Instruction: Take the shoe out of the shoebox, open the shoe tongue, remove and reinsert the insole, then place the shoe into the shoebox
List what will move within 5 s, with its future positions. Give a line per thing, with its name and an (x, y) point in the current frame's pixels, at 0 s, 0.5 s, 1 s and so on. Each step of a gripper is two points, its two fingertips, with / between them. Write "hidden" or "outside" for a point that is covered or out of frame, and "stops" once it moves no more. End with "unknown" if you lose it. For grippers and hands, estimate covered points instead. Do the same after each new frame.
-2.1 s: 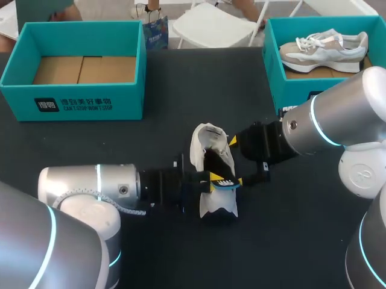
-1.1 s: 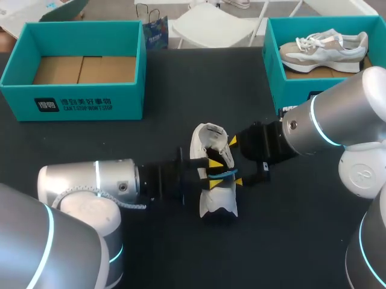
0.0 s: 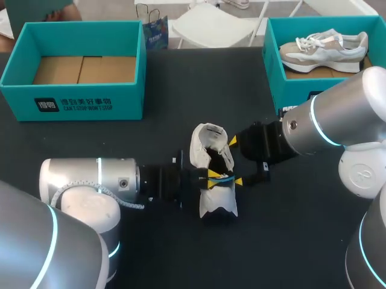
robot's left gripper: (220, 179)/(220, 181) (220, 175)/(220, 186) (221, 175)/(220, 186) (218, 178)/(217, 188) (215, 178)/(215, 188) (216, 187)/(216, 188) (215, 185)/(215, 186) (217, 174)/(216, 187) (215, 181)/(215, 186) (216, 178)/(215, 179) (213, 174)/(211, 185)
robot's right gripper: (236, 182)/(232, 150) (236, 182)/(232, 150) (236, 182)/(232, 150) (236, 182)/(232, 150) (249, 181)/(244, 150) (253, 181)/(247, 149) stops

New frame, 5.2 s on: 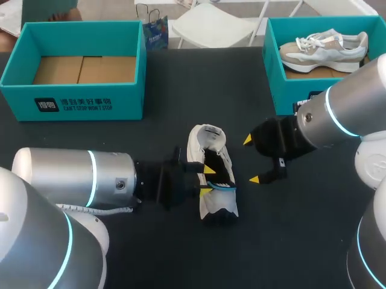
robot's left gripper: (213, 175)/(210, 188) (210, 176)/(208, 188) (214, 180)/(214, 183) (210, 178)/(210, 179) (211, 172)/(210, 176) (213, 170)/(212, 182) (215, 177)/(215, 189) (216, 181)/(215, 185) (216, 178)/(216, 180) (212, 173)/(212, 174) (215, 166)/(215, 182)

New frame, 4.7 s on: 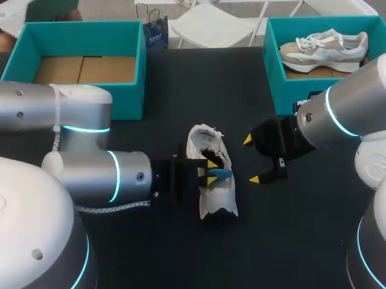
robot's left gripper: (214, 170)/(214, 176) (216, 163)/(216, 179) (220, 168)/(220, 180) (222, 163)/(221, 185) (220, 150)/(220, 186) (212, 147)/(217, 182) (213, 139)/(220, 174) (215, 129)/(225, 162) (210, 124)/(224, 156) (201, 107)/(221, 131) (200, 107)/(227, 119)
robot's right gripper: (253, 181)/(247, 149) (253, 181)/(247, 149) (253, 181)/(247, 149) (253, 181)/(247, 149) (253, 181)/(247, 149) (253, 181)/(247, 149) (253, 181)/(247, 149) (253, 181)/(247, 149) (273, 175)/(267, 145) (292, 158)/(286, 128) (294, 154)/(291, 125)

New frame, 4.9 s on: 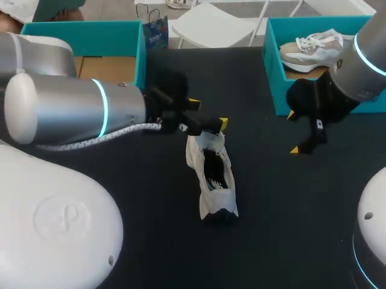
robot's left gripper: (200, 108)/(225, 123) (211, 110)/(241, 110) (214, 103)/(243, 94) (211, 102)/(239, 95) (207, 97)/(229, 106) (205, 92)/(218, 109) (203, 97)/(207, 121) (200, 97)/(188, 123) (213, 115)/(195, 129) (209, 150)/(208, 151) (211, 153)/(211, 154)

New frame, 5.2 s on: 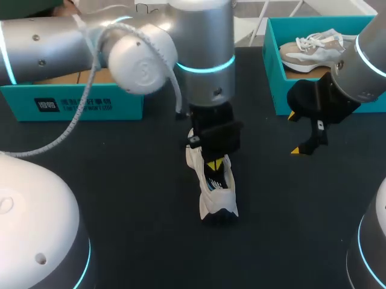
robot's left gripper: (212, 168)/(212, 168) (215, 175)/(215, 175) (212, 183)/(212, 183) (218, 188)/(218, 189) (205, 186)/(205, 186) (214, 194)/(214, 194) (215, 189)/(215, 189) (210, 171)/(210, 171) (217, 166)/(200, 169) (223, 165)/(191, 168) (226, 155)/(193, 157)

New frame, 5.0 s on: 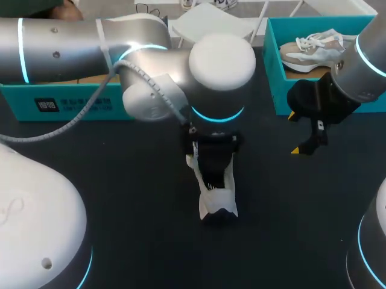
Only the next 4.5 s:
robot's left gripper: (226, 155)/(193, 157) (219, 133)/(185, 134) (213, 129)/(188, 129) (218, 129)/(192, 130) (227, 142)/(207, 143) (223, 147)/(203, 147) (219, 149)/(199, 148) (220, 142)/(200, 142) (218, 144)/(205, 143) (223, 152)/(210, 151)

